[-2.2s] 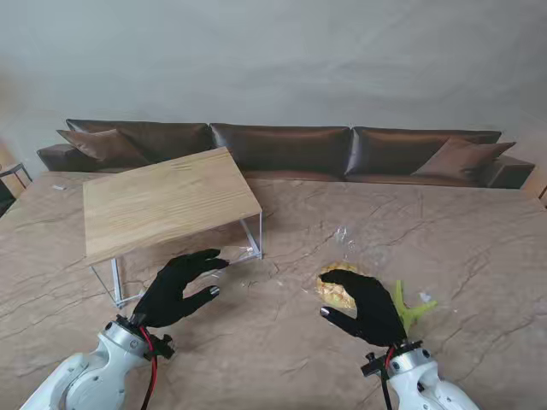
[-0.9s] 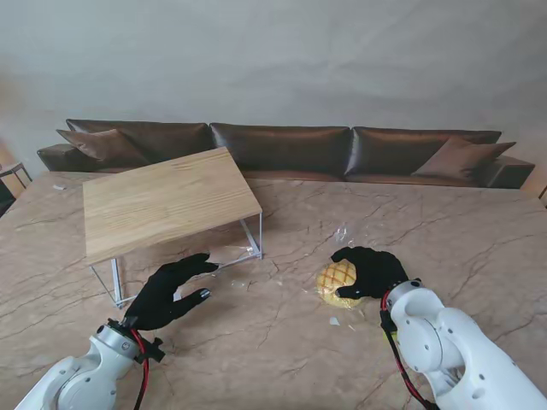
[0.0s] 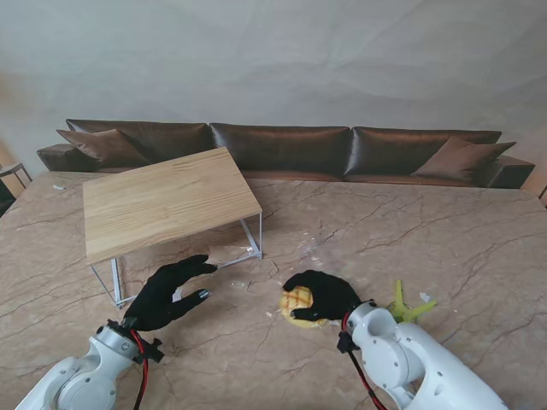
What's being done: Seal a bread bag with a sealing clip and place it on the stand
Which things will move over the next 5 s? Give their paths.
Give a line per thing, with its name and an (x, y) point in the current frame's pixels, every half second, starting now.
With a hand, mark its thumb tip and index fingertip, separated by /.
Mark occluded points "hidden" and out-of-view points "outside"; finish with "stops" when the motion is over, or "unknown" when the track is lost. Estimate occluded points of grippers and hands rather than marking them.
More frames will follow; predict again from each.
bread bun in clear plastic bag: (306, 296) (285, 307) (273, 313) (273, 313) (273, 313) (273, 313) (275, 313) (275, 314) (271, 315) (267, 315) (264, 314)
left robot hand: (207, 294)/(216, 268) (206, 295)/(215, 270) (204, 296)/(214, 271) (204, 296)/(214, 271) (203, 296)/(213, 271) (206, 295)/(214, 269) (215, 294)/(219, 262) (237, 289)/(236, 249) (249, 282)/(249, 252) (248, 276)/(251, 262) (242, 275)/(250, 267)
right robot hand: (292, 313)/(285, 288) (280, 317)/(274, 287) (285, 308)/(283, 275) (304, 291)/(309, 266) (296, 281)/(302, 265) (294, 276)/(294, 263) (303, 269)/(298, 261) (301, 271)/(295, 264) (293, 272)/(287, 264) (292, 267)/(287, 257) (303, 254)/(300, 239)

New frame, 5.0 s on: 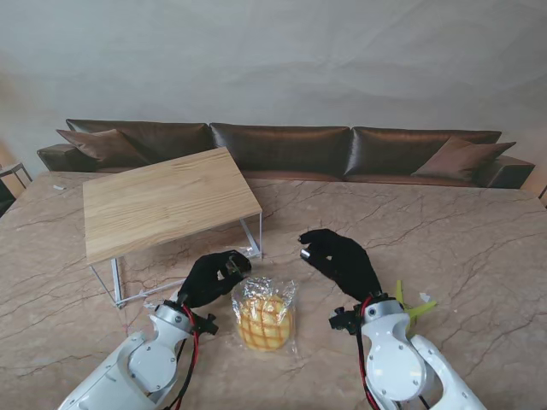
left robot hand: (242, 275)/(250, 267) (239, 279)/(248, 273) (236, 284)/(247, 278) (235, 290)/(250, 280) (239, 293)/(250, 268) (246, 294)/(249, 255) (252, 289)/(257, 275) (252, 288)/(259, 277) (248, 289)/(256, 279) (244, 288)/(252, 278) (241, 288)/(250, 278)
right robot hand: (303, 254)/(300, 239) (283, 254)/(282, 242) (269, 277)/(268, 257) (273, 291)/(270, 274) (280, 289)/(274, 278) (283, 286)/(275, 277) (282, 290)/(273, 278) (283, 297)/(276, 269) (301, 288)/(294, 278) (338, 299)/(323, 280) (385, 320)/(359, 290)

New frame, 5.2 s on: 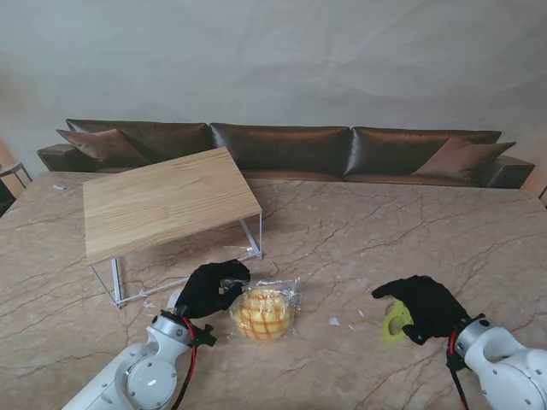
green sealing clip: (404, 313) (404, 313) (399, 311) (376, 299) (377, 300) (376, 299) (375, 296) (376, 291) (373, 287) (367, 280) (360, 284)
right robot hand: (405, 329)/(373, 294) (425, 335)/(385, 296) (403, 332)/(378, 302) (369, 315)/(358, 283) (378, 319)/(364, 282) (381, 320)/(365, 284) (380, 313)/(364, 286) (376, 304)/(364, 281) (369, 299)/(362, 278) (360, 294)/(356, 271) (355, 298)/(351, 273)

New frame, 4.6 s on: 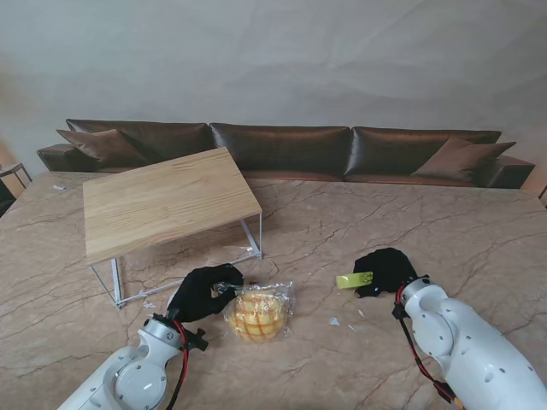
bread bun in clear plastic bag: (258, 312) (257, 312) (256, 312) (257, 313) (257, 313) (257, 313) (261, 315) (265, 317) (268, 317) (266, 320) (262, 325)
green sealing clip: (365, 278) (358, 286) (347, 289) (340, 283) (334, 275) (332, 285) (342, 293) (339, 280) (315, 272) (300, 278) (289, 288)
left robot hand: (233, 290)/(243, 281) (231, 290)/(240, 281) (230, 292)/(240, 282) (230, 293)/(239, 283) (231, 295)/(240, 285) (232, 295)/(241, 285) (238, 294)/(248, 284) (246, 294)/(257, 285) stops
right robot hand: (357, 292)/(355, 270) (354, 300)/(350, 274) (346, 304)/(343, 277) (342, 299)/(338, 272) (338, 291)/(335, 265) (337, 299)/(334, 273) (350, 305)/(345, 279) (351, 290)/(343, 263) (331, 278)/(318, 250) (317, 279)/(301, 254) (305, 285)/(288, 263)

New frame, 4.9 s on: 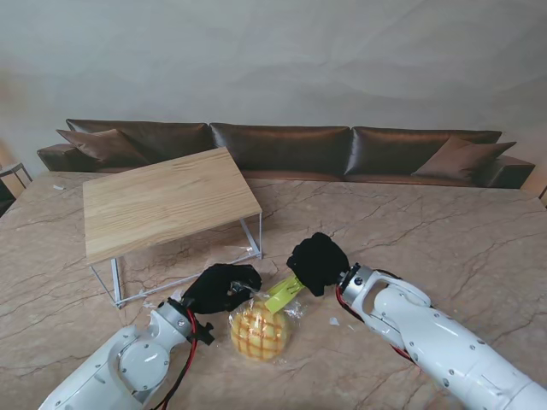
bread bun in clear plastic bag: (262, 325) (262, 325) (262, 324) (261, 325) (260, 321) (255, 308) (250, 291) (237, 245) (213, 197) (198, 184) (189, 189)
green sealing clip: (290, 288) (288, 290) (282, 291) (283, 290) (283, 285) (285, 272) (280, 252) (267, 200) (237, 150) (213, 142) (195, 151)
left robot hand: (249, 292)/(259, 285) (250, 291)/(260, 284) (250, 291)/(261, 284) (250, 290)/(260, 284) (248, 289)/(258, 281) (244, 282)/(253, 274) (237, 266)/(247, 257) (223, 218)/(232, 208) (197, 163)/(205, 151) (179, 154)/(185, 142) (164, 170)/(170, 158)
right robot hand: (306, 284)/(289, 262) (303, 286)/(286, 265) (298, 290)/(280, 266) (297, 295)/(275, 266) (301, 300)/(272, 262) (327, 301)/(305, 251) (340, 296)/(327, 243) (342, 293)/(331, 243) (340, 291)/(329, 244) (334, 289)/(324, 244) (332, 290)/(321, 245)

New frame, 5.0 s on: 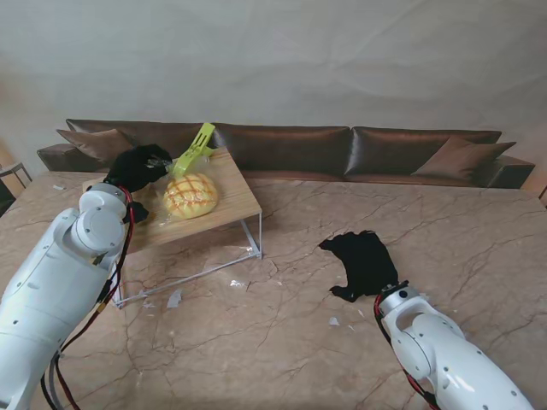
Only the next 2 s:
left robot hand: (164, 170)/(170, 159) (180, 184)/(180, 156) (201, 218)/(201, 182) (219, 257)/(225, 225) (230, 266)/(237, 235)
right robot hand: (332, 290)/(320, 245) (332, 289)/(325, 242) (327, 285)/(324, 239) (323, 277)/(322, 238) (327, 281)/(324, 246)

